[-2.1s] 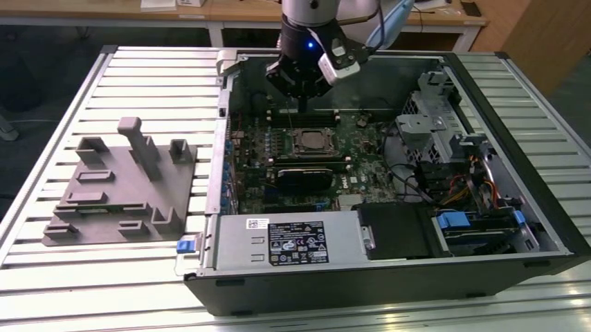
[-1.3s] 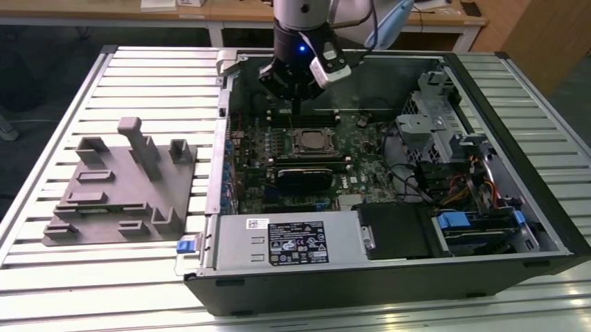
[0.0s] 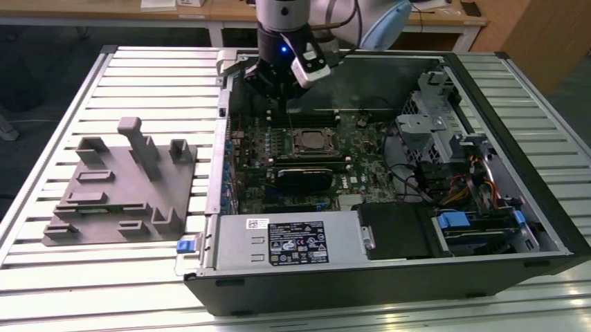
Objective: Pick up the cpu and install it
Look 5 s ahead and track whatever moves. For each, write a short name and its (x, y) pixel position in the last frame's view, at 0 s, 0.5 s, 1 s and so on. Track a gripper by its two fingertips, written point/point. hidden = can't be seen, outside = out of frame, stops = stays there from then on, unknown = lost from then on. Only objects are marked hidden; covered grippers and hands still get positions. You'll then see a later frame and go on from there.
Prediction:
thin metal CPU socket lever: (290, 119) (290, 119) (290, 119) (291, 119) (292, 118) (293, 118) (294, 118) (298, 119) (307, 122) stops
gripper: (281, 116)/(281, 116) (281, 115)/(281, 115) (283, 115)/(283, 115) (286, 115)/(286, 115) (288, 115)/(288, 115) (289, 115)/(289, 115) (290, 115)/(290, 115) (293, 115)/(292, 115) stops

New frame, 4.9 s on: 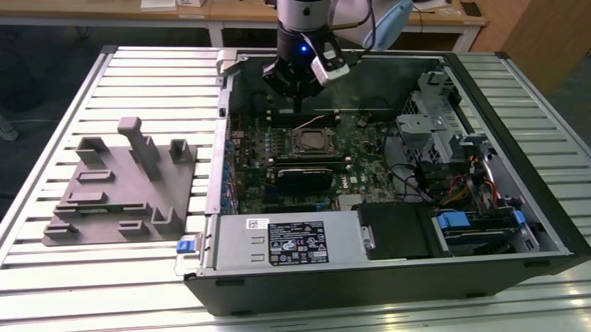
gripper: (296, 115)/(296, 115) (296, 114)/(296, 114) (296, 113)/(296, 113) (296, 114)/(296, 114) (296, 115)/(296, 115) (307, 116)/(306, 117) (307, 115)/(307, 115) (307, 113)/(307, 113) stops

